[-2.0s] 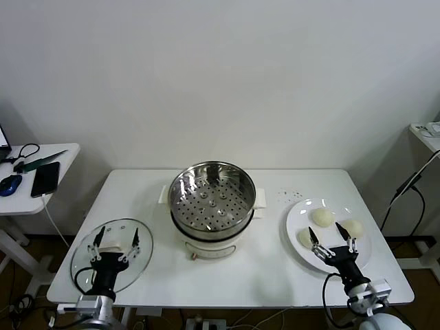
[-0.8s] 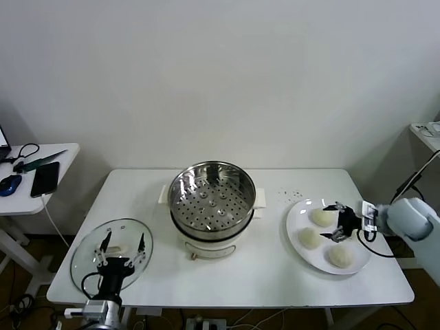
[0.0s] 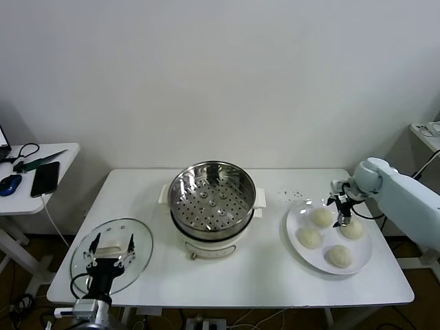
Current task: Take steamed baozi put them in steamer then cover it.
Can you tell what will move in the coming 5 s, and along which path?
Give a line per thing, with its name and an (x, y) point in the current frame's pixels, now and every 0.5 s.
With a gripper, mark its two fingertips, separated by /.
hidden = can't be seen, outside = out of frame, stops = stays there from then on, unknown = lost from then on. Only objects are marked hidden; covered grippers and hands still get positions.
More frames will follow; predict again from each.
white baozi: (322, 217) (322, 217) (319, 212) (311, 190) (269, 157) (229, 165) (214, 180) (213, 184) stops
robot's left gripper: (99, 234)/(131, 234) (96, 236)/(128, 237) (94, 239)/(127, 239) (96, 240)/(128, 240) (97, 242)/(130, 242) (100, 239)/(132, 241) (104, 239)/(135, 240) (104, 239)/(135, 241) (103, 240)/(135, 242) (104, 240)/(136, 242) (102, 243)/(135, 245)
robot's right gripper: (329, 206)/(334, 228) (323, 208)/(328, 229) (322, 208)/(326, 224) (302, 175)/(312, 191) (250, 149)/(267, 160) (213, 165)/(234, 169) (203, 181)/(223, 181) (200, 183)/(224, 183) (210, 170)/(234, 172) (261, 160)/(280, 179) (304, 199)/(312, 223)

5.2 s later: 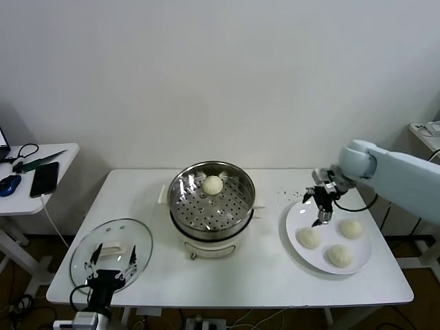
white baozi: (309, 238) (309, 238) (310, 237) (310, 237) (309, 219) (283, 178) (239, 169) (201, 183) (192, 202) stops
robot's left gripper: (101, 244)/(134, 246) (99, 248)/(131, 250) (99, 250)/(131, 252) (98, 252)/(130, 253) (97, 251)/(130, 252) (108, 250)/(140, 252) (114, 250)/(145, 253) (116, 254)/(147, 257) stops
robot's right gripper: (308, 210)/(315, 233) (312, 226)/(318, 249) (311, 227)/(316, 250) (310, 229)/(315, 248) (310, 209)/(314, 228) (283, 160)/(286, 178) (225, 155)/(228, 174) (198, 181)/(202, 200) (190, 196)/(194, 215) (190, 193)/(194, 215) (206, 181)/(213, 204)

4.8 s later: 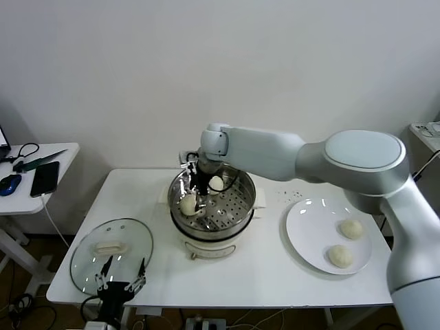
white baozi: (340, 256) (340, 256) (340, 256) (340, 256) (340, 256) (336, 245) (324, 219) (305, 186) (252, 175) (220, 206) (216, 218)
robot's left gripper: (112, 256)/(143, 258) (116, 254)/(147, 257) (112, 257)/(143, 259) (108, 261)/(139, 263) (106, 263)/(137, 265) (108, 263)/(139, 264) (107, 264)/(139, 265) (109, 265)/(140, 267) (108, 266)/(140, 268) (104, 269)/(136, 270) (104, 270)/(136, 270)
robot's right gripper: (195, 188)/(200, 210) (240, 175)/(248, 199) (303, 204)/(311, 229) (332, 235)/(342, 260) (340, 242)/(349, 268) (339, 246)/(346, 266) (332, 229)/(341, 247) (293, 175)/(310, 189) (238, 172)/(260, 177) (208, 205)/(230, 205) (205, 221)/(227, 220)

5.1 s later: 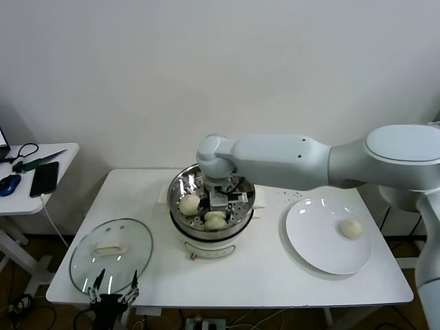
white baozi: (351, 228) (351, 228) (351, 228) (351, 228) (351, 228) (351, 228) (349, 228) (351, 226) (322, 192) (285, 177) (244, 174)
robot's left gripper: (104, 270)/(136, 270) (103, 271)/(134, 271) (104, 267)/(135, 268) (101, 264)/(133, 265) (98, 269)/(131, 270) (99, 270)/(132, 271) (100, 269)/(132, 270) (101, 269)/(133, 270) (110, 266)/(141, 267) (123, 256)/(154, 259) (125, 255)/(155, 258)
robot's right gripper: (204, 221)/(227, 221) (202, 213)/(230, 213) (243, 166)/(264, 182) (306, 176)/(316, 200) (340, 206)/(346, 230) (352, 215)/(358, 238) (349, 218)/(356, 240) (350, 219)/(356, 237) (326, 189)/(330, 207) (276, 154)/(279, 173) (240, 163)/(243, 181)

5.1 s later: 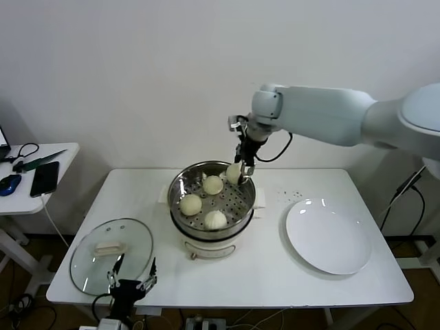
white baozi: (236, 173) (234, 194) (235, 199) stops
robot's left gripper: (124, 254)/(155, 257) (123, 256)/(154, 259) (124, 255)/(154, 258) (124, 254)/(154, 258) (121, 252)/(152, 256) (116, 251)/(148, 255) (106, 241)/(139, 248) (98, 234)/(116, 252) (105, 238)/(112, 256) (104, 229)/(110, 245) (104, 224)/(110, 239)
robot's right gripper: (237, 168)/(240, 186) (234, 187)/(238, 205) (235, 189)/(239, 210) (235, 182)/(239, 204) (232, 160)/(232, 184) (246, 144)/(232, 166) (284, 152)/(263, 167) (319, 186)/(295, 196) (332, 207)/(308, 215) (336, 213)/(311, 221) (333, 217)/(309, 225)

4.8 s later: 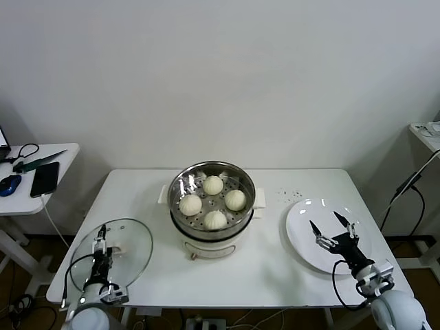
glass lid with cream handle: (111, 257) (110, 257) (111, 252) (118, 233) (124, 213) (144, 199) (182, 195) (207, 194) (210, 195) stops
robot's left gripper: (104, 225)/(110, 242) (106, 227)/(111, 237) (108, 231)/(109, 232) (95, 219)/(96, 221) (96, 190)/(97, 191) (149, 165)/(149, 167) (190, 163)/(190, 165) (210, 164)/(210, 166) (212, 168)/(212, 170) stops
robot's right gripper: (334, 215)/(309, 223) (333, 217)/(309, 226) (333, 216)/(309, 225) (333, 214)/(309, 223) (330, 211)/(307, 220) (325, 207)/(302, 217) stops

